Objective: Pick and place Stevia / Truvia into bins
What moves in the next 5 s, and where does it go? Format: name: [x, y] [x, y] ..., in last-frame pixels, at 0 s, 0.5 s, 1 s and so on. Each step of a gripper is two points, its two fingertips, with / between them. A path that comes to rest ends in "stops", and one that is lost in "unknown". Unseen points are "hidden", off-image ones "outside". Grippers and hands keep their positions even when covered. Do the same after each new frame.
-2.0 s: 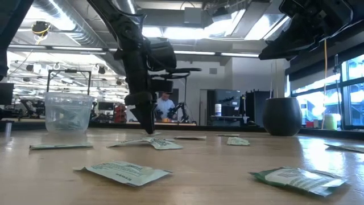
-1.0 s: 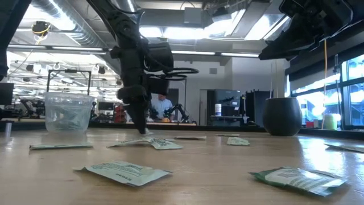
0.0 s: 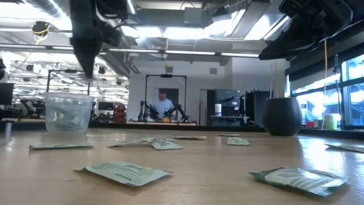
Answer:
light green sweetener packet: [89, 79] [77, 92] [69, 106] [69, 116] [69, 116] hidden hidden hidden hidden [69, 116] [69, 116]
light green sweetener packet: [61, 147] [61, 147] [61, 147] [61, 147] [61, 147] [60, 146] [63, 142] [57, 137] [71, 96] [80, 69] [73, 94]
robot's left gripper: [90, 79]/[90, 78] [63, 98]/[63, 98] [85, 85]/[86, 83] [116, 60]/[106, 51] [89, 115]/[69, 111] [72, 150]/[51, 152] [67, 153]/[56, 155] [65, 138]/[62, 138] [70, 89]/[68, 88] [81, 72]/[81, 72] [74, 93]/[74, 94]

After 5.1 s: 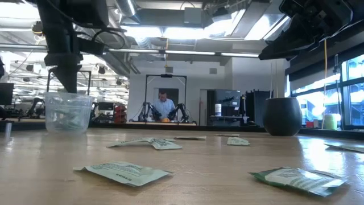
light green sweetener packet: [72, 99] [71, 106] [70, 112] stops
light green sweetener packet: [345, 148] [345, 148] [345, 148] [345, 148] [345, 148] [345, 148] [345, 149] [345, 146] [251, 92] [173, 28] [173, 28]
robot's left gripper: [75, 95]/[74, 96] [75, 93]/[74, 95] [112, 55]/[112, 52] [122, 39]/[119, 32] [121, 36]/[117, 29] [121, 37]/[117, 30] [121, 39]/[117, 32] [121, 39]/[117, 32] [129, 45]/[126, 39] [157, 39]/[153, 33] [173, 41]/[172, 36]
robot's right gripper: [262, 53]/[259, 57] [262, 53]/[259, 57] [262, 53]/[259, 57] [278, 57]/[275, 64] [314, 91]/[317, 95] [328, 132]/[330, 132] [343, 154]/[343, 152] [341, 152]/[341, 151] [240, 90]/[240, 91] [171, 25]/[172, 26] [168, 23]/[169, 23]

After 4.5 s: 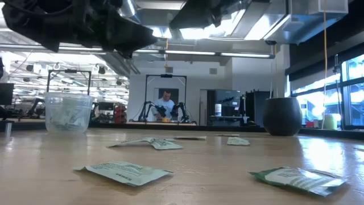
light green sweetener packet: [173, 28] [173, 28] [172, 27] [172, 27] [171, 30] [165, 43] [135, 55] [89, 67] [67, 90] [64, 100] [63, 109]
robot's left gripper: [157, 39]/[153, 33] [173, 41]/[172, 36] [173, 44]/[174, 39] [173, 43]/[174, 40] [174, 41]/[174, 41] [171, 51]/[171, 51] [123, 64]/[123, 64] [79, 72]/[79, 72] [57, 94]/[58, 94] [53, 99]/[53, 99] [87, 80]/[87, 79]
robot's right gripper: [171, 25]/[172, 26] [168, 23]/[169, 23] [169, 23]/[170, 24] [169, 25]/[170, 26] [169, 25]/[170, 26] [187, 33]/[191, 37] [256, 47]/[253, 59] [268, 45]/[264, 58] [271, 48]/[267, 60] [299, 79]/[294, 87] [325, 83]/[315, 93]

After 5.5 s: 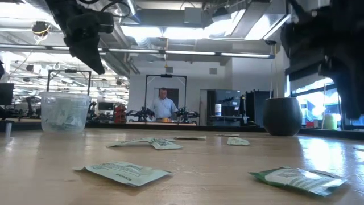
light green sweetener packet: [361, 149] [361, 149] [361, 152] [362, 155] [352, 151] [341, 146] [317, 133] [244, 87] [208, 69] [192, 62] [184, 56]
robot's left gripper: [102, 74]/[102, 73] [102, 74]/[102, 73] [102, 74]/[102, 73] [102, 74]/[102, 73] [102, 74]/[102, 73] [102, 74]/[102, 73] [124, 62]/[125, 61] [160, 75]/[159, 73] [182, 67]/[181, 61] [184, 64]/[184, 58] [184, 65]/[185, 60]
robot's right gripper: outside/[352, 121] outside/[360, 148] [363, 153]/[359, 150] outside outside outside [295, 124]/[295, 124] [238, 77]/[238, 77] [203, 54]/[203, 54] [192, 51]/[192, 51] [184, 43]/[184, 43]

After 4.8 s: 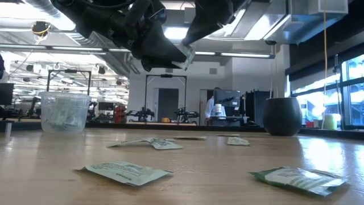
light green sweetener packet: [184, 56] [184, 56] [171, 64] [126, 69] [81, 74] [70, 88] [66, 98] [65, 105] stops
robot's left gripper: [184, 65]/[185, 60] [184, 62]/[184, 62] [176, 70]/[176, 69] [120, 72]/[120, 71] [74, 81]/[74, 80] [63, 92]/[63, 92] [62, 101]/[62, 101] [65, 97]/[65, 97] [74, 88]/[75, 88] [79, 84]/[79, 84] [92, 74]/[93, 73]
robot's right gripper: [185, 44]/[185, 44] [184, 44]/[184, 44] [198, 54]/[200, 52] [233, 80]/[233, 79] [237, 105]/[234, 105] [234, 121]/[231, 122] [232, 124]/[230, 124] [231, 124]/[230, 124] [235, 132]/[234, 132] [240, 143]/[239, 142] [240, 143]/[240, 143]

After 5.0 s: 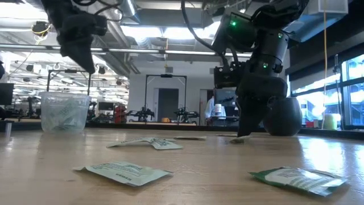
light green sweetener packet: [239, 140] [218, 117] [197, 92] [179, 70] [173, 65] [169, 61] [168, 62] [144, 68] [104, 76] [74, 87] [68, 96]
robot's left gripper: [92, 74]/[93, 73] [124, 61]/[124, 59] [134, 72]/[134, 66] [161, 71]/[163, 61] [167, 67]/[169, 55] [168, 64]/[169, 57] [169, 59]/[169, 59] [147, 71]/[147, 71] [98, 77]/[98, 77] [65, 91]/[65, 91] [64, 98]/[65, 98]
robot's right gripper: [240, 143]/[240, 143] [228, 126]/[228, 126] [194, 77]/[194, 77] [184, 66]/[184, 66] [179, 60]/[179, 59] [175, 54]/[175, 54] [174, 53]/[175, 53] [187, 74]/[190, 71] [214, 101]/[217, 100] [215, 104]/[219, 102] [220, 114]/[224, 112]

